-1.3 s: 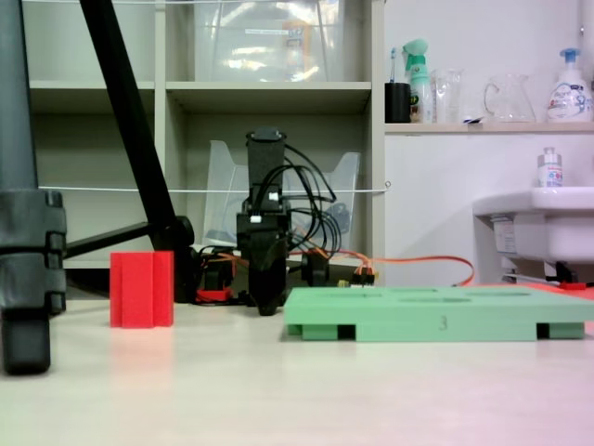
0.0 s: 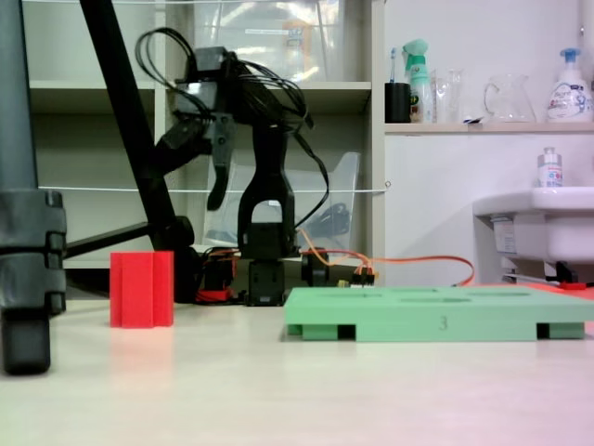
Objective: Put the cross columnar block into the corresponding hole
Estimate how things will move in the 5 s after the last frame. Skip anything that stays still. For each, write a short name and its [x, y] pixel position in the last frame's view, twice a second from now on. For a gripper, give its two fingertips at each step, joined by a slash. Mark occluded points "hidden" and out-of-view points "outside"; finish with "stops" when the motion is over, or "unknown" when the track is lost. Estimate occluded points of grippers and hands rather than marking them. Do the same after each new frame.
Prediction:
red cross-shaped block: [142, 289] [142, 289] [142, 289] [143, 289] [158, 283] [210, 252] [300, 240] [348, 255] [353, 271] [350, 283] [349, 287]
black robot gripper: [148, 178]/[212, 208] [128, 216]/[200, 242] [107, 254]/[187, 275] [101, 264]/[182, 285] [120, 261]/[195, 275] [180, 228]/[250, 238] [266, 219]/[338, 226] [313, 236]/[386, 240] [320, 253]/[392, 258] [308, 221]/[383, 229] [290, 225]/[349, 232]

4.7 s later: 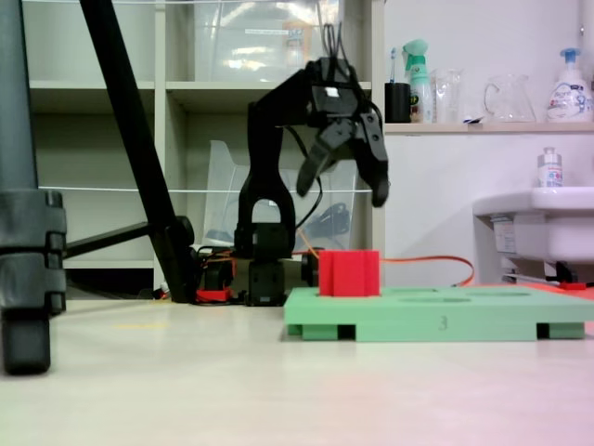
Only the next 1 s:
black robot gripper: [301, 195]/[378, 205] [283, 244]/[331, 250] [264, 293]/[283, 295]

